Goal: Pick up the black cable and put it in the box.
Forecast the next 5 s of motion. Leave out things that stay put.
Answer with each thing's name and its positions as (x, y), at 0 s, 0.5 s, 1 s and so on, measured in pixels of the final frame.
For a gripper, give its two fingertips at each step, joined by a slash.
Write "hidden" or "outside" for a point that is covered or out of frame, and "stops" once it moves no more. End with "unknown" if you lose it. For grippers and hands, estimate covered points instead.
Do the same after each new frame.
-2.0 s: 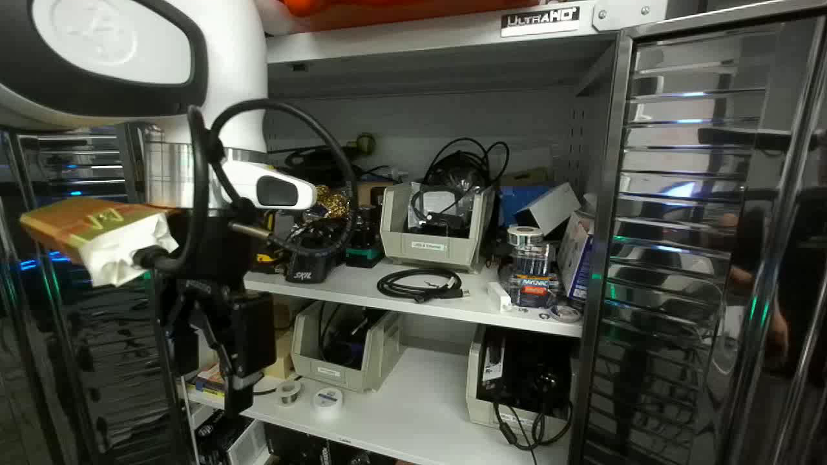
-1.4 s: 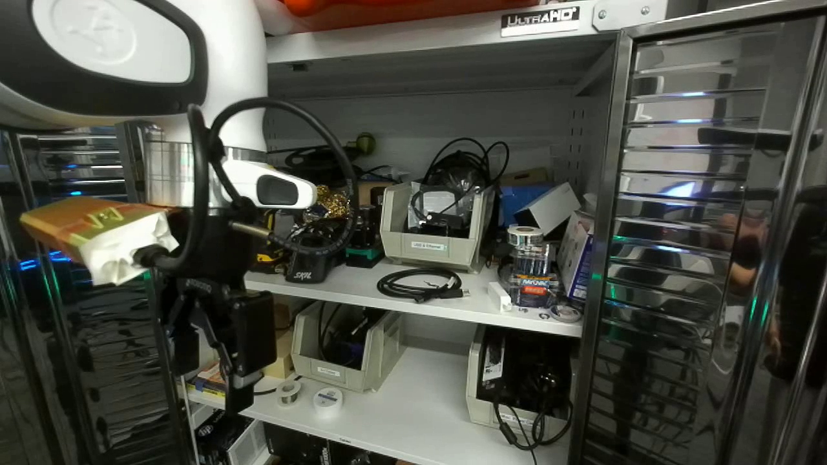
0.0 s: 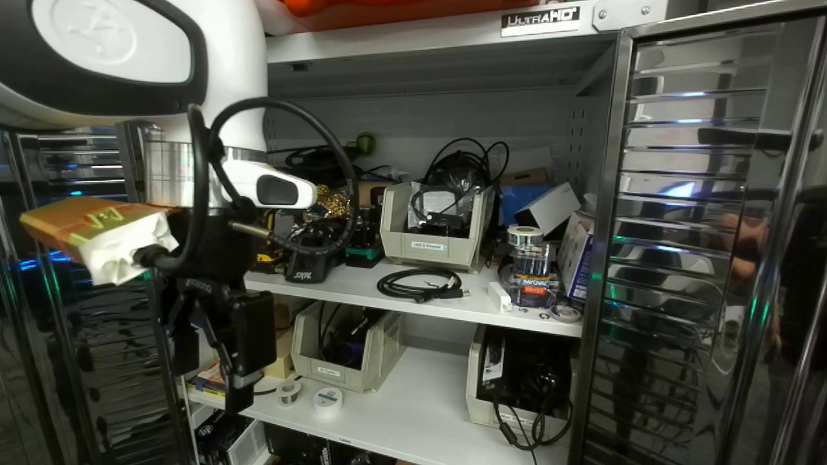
gripper: (240, 408)/(189, 374) (258, 399)/(207, 367) (338, 347)/(290, 322) (404, 306)/(368, 274) (432, 284)/(402, 254) (447, 287)/(419, 258) (449, 300)/(421, 272) (440, 309)/(415, 286) (429, 306)/(420, 298) stops

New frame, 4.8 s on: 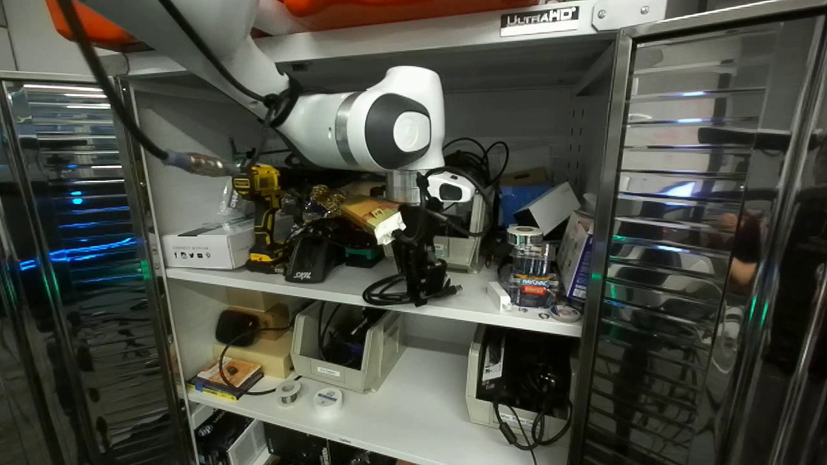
coiled black cable: (407, 288) (411, 270) (417, 230) (433, 190) (443, 176) (443, 185) (443, 196) (441, 203) stops
gripper: (422, 309)/(415, 303) (425, 293)/(419, 286) (427, 252)/(420, 245) (445, 205)/(437, 198) (451, 190)/(444, 184) (455, 198)/(448, 192) (458, 216)/(441, 202) (453, 218)/(425, 199) (442, 224)/(412, 208) (421, 260)/(387, 245) (330, 300)/(291, 280)

